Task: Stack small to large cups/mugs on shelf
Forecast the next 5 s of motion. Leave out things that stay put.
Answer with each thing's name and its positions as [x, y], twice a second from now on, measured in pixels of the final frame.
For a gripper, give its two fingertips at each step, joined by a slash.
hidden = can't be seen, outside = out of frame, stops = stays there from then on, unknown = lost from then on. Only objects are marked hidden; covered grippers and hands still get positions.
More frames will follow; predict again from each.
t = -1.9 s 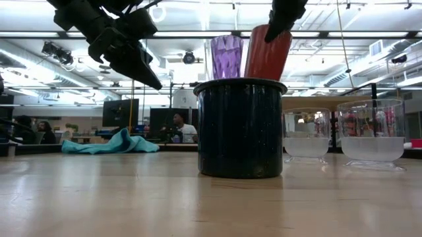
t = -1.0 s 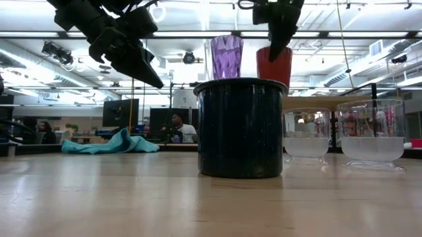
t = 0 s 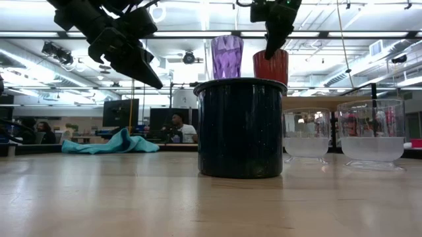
red mug: [271, 72] [271, 72] [271, 72] [271, 72] [270, 72] [270, 72] [269, 72] [267, 72] [263, 72] stops
robot's right gripper: [267, 57]/[266, 60] [283, 46]/[284, 52] [299, 55]/[299, 58] [296, 77]/[294, 77] [289, 76]/[287, 76] [291, 77]/[288, 77] [293, 77]/[287, 76] [290, 77]/[284, 76] [283, 76]/[278, 74] [281, 76]/[276, 74] [280, 77]/[277, 75]

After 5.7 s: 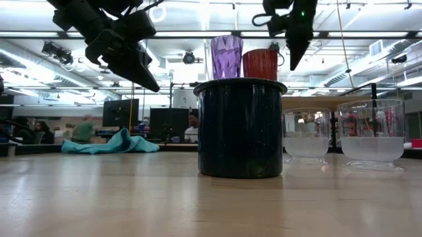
dark green enamel mug: [240, 128] [240, 128] [240, 128] [240, 128] [240, 128] [240, 128] [240, 128] [240, 128] [244, 121] [237, 118] [229, 116]
robot's left gripper: [157, 91]/[157, 91] [150, 79]/[150, 79] [148, 77]/[148, 77] [153, 74]/[152, 74] [157, 82]/[156, 82] [158, 82]/[157, 82] [159, 80]/[159, 80] stops
robot's right gripper: [292, 69]/[293, 70] [288, 49]/[286, 55] [257, 27]/[255, 37] [230, 38]/[229, 50] [209, 17]/[210, 33] [197, 14]/[197, 29] [216, 65]/[212, 74] [222, 95]/[216, 102] [225, 111]/[220, 115] [222, 110]/[220, 111] [217, 93]/[216, 94]

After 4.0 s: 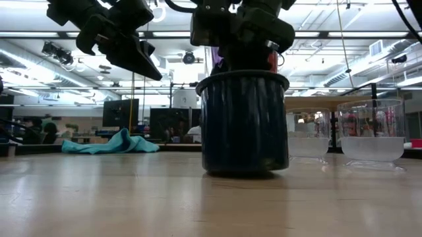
dark green enamel mug: [244, 121] [237, 118] [229, 116] [231, 96] [235, 99] [252, 85] [268, 70] [295, 65] [305, 64] [303, 71] [304, 77]
robot's right gripper: [225, 111]/[220, 115] [222, 110]/[220, 111] [217, 93]/[216, 94] [224, 74]/[224, 75] [231, 73]/[230, 73] [237, 73]/[237, 73] [262, 50]/[261, 51] [294, 48]/[294, 49] [303, 49]/[303, 50] [303, 59]/[304, 60] [302, 66]/[303, 67]

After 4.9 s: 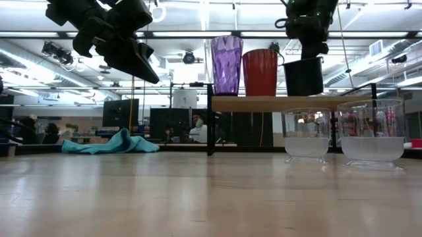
robot's left gripper: [157, 83]/[156, 83] [156, 83]/[156, 83] [154, 85]/[153, 85] [154, 85]/[154, 85] [154, 85]/[154, 85] [155, 85]/[155, 85] [155, 85]/[155, 85] [154, 86]/[154, 86] [152, 71]/[152, 71] [121, 74]/[121, 73] [55, 64]/[54, 63]
robot's right gripper: [302, 66]/[303, 66] [300, 67]/[302, 68] [311, 59]/[313, 60] [323, 63]/[324, 64] [324, 60]/[326, 61] [334, 75]/[335, 75] [325, 80]/[327, 81] [328, 59]/[330, 62] [285, 21]/[284, 27] [235, 30]/[233, 35] [216, 59]/[214, 61]

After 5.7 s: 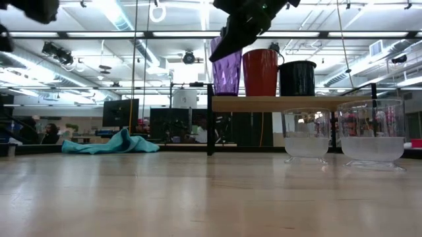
dark blue enamel mug: hidden hidden [0, 125] [75, 126] [154, 130] [181, 130] stops
robot's left gripper: outside outside outside [99, 123]/[99, 121] [165, 126]/[165, 125] [189, 114]/[190, 113] [189, 113]/[190, 111] [161, 88]/[159, 81] [159, 124]/[157, 124] [195, 128]/[194, 126] [217, 103]/[216, 101]
robot's right gripper: [213, 58]/[211, 59] [214, 60]/[212, 61] [214, 59]/[212, 61] [225, 67]/[223, 69] [253, 49]/[250, 53] [256, 38]/[253, 43] [244, 45]/[242, 49] [247, 46]/[245, 50] [247, 41]/[244, 46] [256, 38]/[253, 43] [258, 39]/[254, 44]

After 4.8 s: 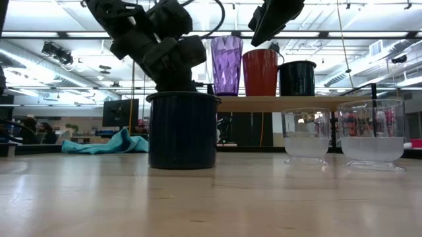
dark blue enamel mug: [183, 130] [183, 130] [183, 130] [191, 129] [197, 128] [198, 128] [198, 128] [198, 129] [198, 129] [213, 91] [238, 27]
robot's left gripper: [207, 114]/[206, 112] [201, 96]/[200, 94] [173, 137]/[172, 137] [214, 131]/[213, 131] [218, 117]/[218, 116] [182, 105]/[181, 103] [169, 77]/[169, 76] [164, 53]/[163, 52] [161, 55]/[161, 54] [152, 54]/[151, 53] [150, 54]/[150, 54]
robot's right gripper: [258, 39]/[255, 44] [257, 39]/[254, 44] [252, 35]/[248, 40] [252, 35]/[248, 40] [264, 59]/[260, 63] [255, 62]/[249, 72] [245, 101]/[239, 108] [242, 123]/[234, 125] [237, 130]/[234, 131] [241, 106]/[239, 107] [269, 27]/[267, 30]

